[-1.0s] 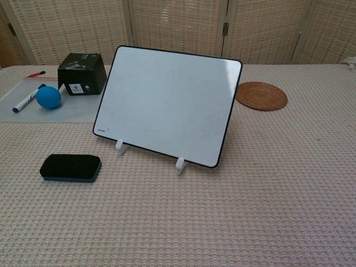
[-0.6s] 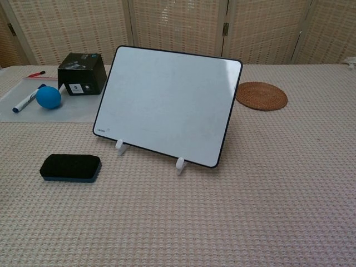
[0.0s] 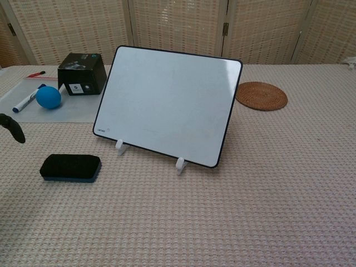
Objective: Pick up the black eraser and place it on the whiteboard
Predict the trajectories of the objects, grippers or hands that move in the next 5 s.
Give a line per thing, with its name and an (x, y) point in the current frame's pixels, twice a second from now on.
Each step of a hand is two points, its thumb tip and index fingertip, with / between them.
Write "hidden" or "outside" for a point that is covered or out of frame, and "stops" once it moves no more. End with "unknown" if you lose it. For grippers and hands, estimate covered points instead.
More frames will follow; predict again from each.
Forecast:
black eraser: (71, 168) (71, 168) (71, 168) (71, 169) (78, 150) (101, 104) (143, 97) (154, 105) (158, 107) stops
five-fingered robot hand: (0, 179)/(22, 141) (47, 180)/(63, 143) (60, 181)/(76, 146) (58, 180)/(69, 156) (66, 162)/(74, 137) (89, 116)/(95, 89) (131, 109)/(138, 83) (142, 114)/(150, 91) (145, 116)/(153, 94) (145, 117)/(155, 89) (139, 122)/(154, 80)

